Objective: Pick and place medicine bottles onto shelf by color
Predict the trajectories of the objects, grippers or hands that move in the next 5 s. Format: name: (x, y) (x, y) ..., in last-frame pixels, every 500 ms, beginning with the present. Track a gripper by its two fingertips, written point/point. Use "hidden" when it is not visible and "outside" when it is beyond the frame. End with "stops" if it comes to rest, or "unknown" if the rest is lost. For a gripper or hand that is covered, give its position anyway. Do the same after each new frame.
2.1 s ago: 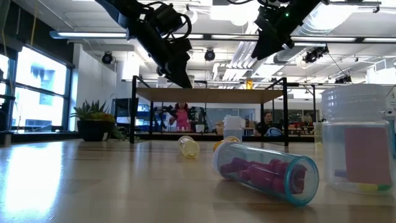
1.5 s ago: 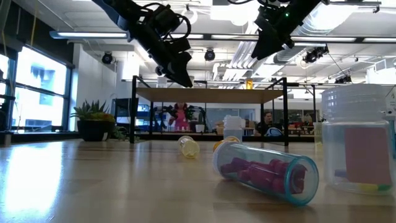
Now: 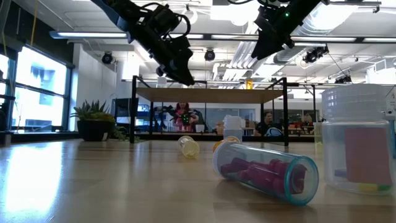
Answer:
robot's left gripper: (190, 84)/(193, 84) (192, 77)/(195, 76) (181, 32)/(184, 29) (173, 47)/(175, 41) (171, 52)/(171, 44) (172, 48)/(172, 41) (172, 48)/(172, 40) (172, 48)/(172, 40) (172, 49)/(172, 42) (172, 50)/(172, 42) (164, 66)/(164, 60)
robot's right gripper: (252, 58)/(257, 60) (252, 57)/(257, 59) (261, 51)/(265, 55) (286, 60)/(289, 65) (324, 85)/(327, 89) (355, 101)/(362, 104) (363, 105)/(371, 108) (368, 117)/(375, 119) (377, 131)/(385, 130) (381, 130)/(385, 130) (330, 95)/(335, 98)

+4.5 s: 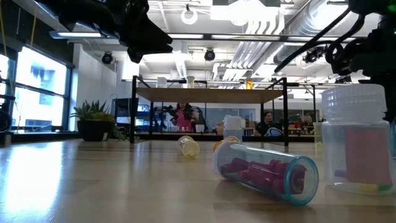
small blue pill bottle: (389, 138) hidden (262, 58) (247, 36) (243, 32) (232, 57) (224, 77) (222, 81) stops
robot's left gripper: (172, 50)/(172, 42) (164, 66)/(164, 60) (149, 86)/(151, 83) stops
robot's right gripper: (381, 130)/(385, 130) (330, 95)/(335, 98) (260, 51)/(264, 55) (248, 29)/(251, 32) (244, 25)/(247, 27) (230, 55)/(233, 56) (221, 79)/(223, 80) (220, 83)/(222, 83) (217, 83)/(221, 84) (219, 83)/(222, 83) (218, 71)/(221, 71)

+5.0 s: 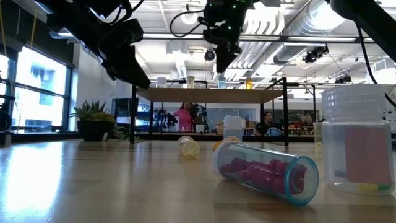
clear bottle with white cap: (233, 134) (233, 134) (233, 134) (233, 134) (233, 134) (233, 134) (233, 134) (233, 134) (233, 134) (233, 134) (221, 119)
robot's left gripper: (148, 87)/(149, 85) (146, 89)/(147, 87) (146, 90)/(146, 87) (146, 90)/(147, 86) (146, 90)/(148, 85) (146, 90)/(147, 85) (146, 90)/(148, 85) (147, 89)/(148, 84) (151, 85)/(153, 79) (160, 74)/(162, 68) (161, 72)/(162, 65)
robot's right gripper: (218, 72)/(220, 72) (226, 62)/(228, 63) (244, 56)/(245, 59) (266, 59)/(267, 63) (262, 80)/(265, 86) (264, 100)/(267, 107) (258, 119)/(259, 125) (243, 140)/(245, 140) (232, 142)/(236, 140) (230, 141)/(232, 140) (216, 123)/(219, 124)

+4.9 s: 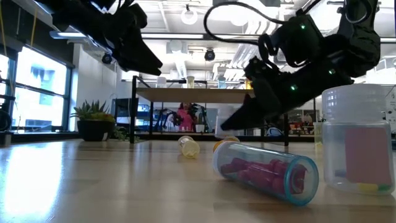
clear bottle with white cap: (226, 123) (191, 95) (181, 84) (181, 83) (180, 81) (180, 82) (176, 79) (170, 74) (160, 60) (153, 74) (157, 79)
robot's left gripper: (161, 73)/(161, 66) (168, 62)/(167, 51) (178, 70)/(177, 60) (182, 77)/(182, 68) (182, 76)/(182, 68) (183, 74)/(182, 69) (182, 75)/(182, 70) (177, 72)/(179, 69) (159, 55)/(163, 53) (153, 69)/(158, 68) (156, 75)/(161, 74)
robot's right gripper: (221, 127)/(224, 128) (187, 101)/(191, 102) (177, 89)/(182, 91) (177, 89)/(182, 92) (176, 86)/(181, 89) (176, 87)/(181, 90) (175, 87)/(182, 90) (182, 65)/(190, 72) (199, 43)/(207, 48) (203, 43)/(212, 48) (203, 43)/(212, 48)

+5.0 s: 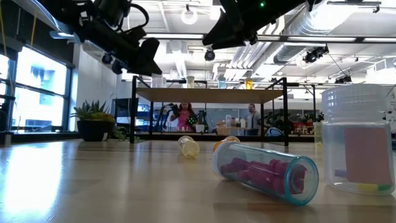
robot's left gripper: (156, 75)/(161, 74) (156, 77)/(161, 75) (156, 77)/(162, 75) (156, 76)/(162, 75) (155, 76)/(161, 75) (155, 76)/(161, 75) (155, 76)/(161, 75) (154, 76)/(162, 74) (154, 65)/(163, 61) (160, 43)/(165, 36) (164, 33)/(165, 22)
robot's right gripper: (203, 43)/(212, 48) (203, 43)/(212, 48) (203, 43)/(212, 48) (204, 44)/(212, 49) (204, 44)/(212, 49) (204, 44)/(212, 49) (204, 44)/(212, 49) (204, 44)/(212, 49) (207, 46)/(215, 50) (232, 40)/(240, 45) (275, 48)/(283, 51)

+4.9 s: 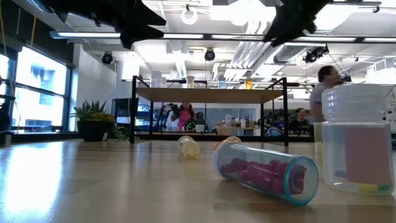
pale yellow pill bottle: (319, 134) (319, 134) (319, 134) (319, 134) (319, 134) (319, 134) (319, 134) (319, 134) (321, 134) (322, 134) (319, 125)
robot's left gripper: (164, 34)/(166, 24) (166, 36)/(165, 24) (164, 34)/(161, 19) (151, 48)/(146, 33) (148, 54)/(143, 40) stops
robot's right gripper: (263, 42)/(271, 47) (303, 68)/(314, 73) (329, 94)/(346, 96) (331, 99)/(350, 100) (326, 104)/(346, 106) (315, 105)/(334, 109) (307, 115)/(326, 118) (310, 126)/(329, 127) (311, 128)/(329, 129) (317, 128)/(325, 128) (313, 118)/(321, 119)

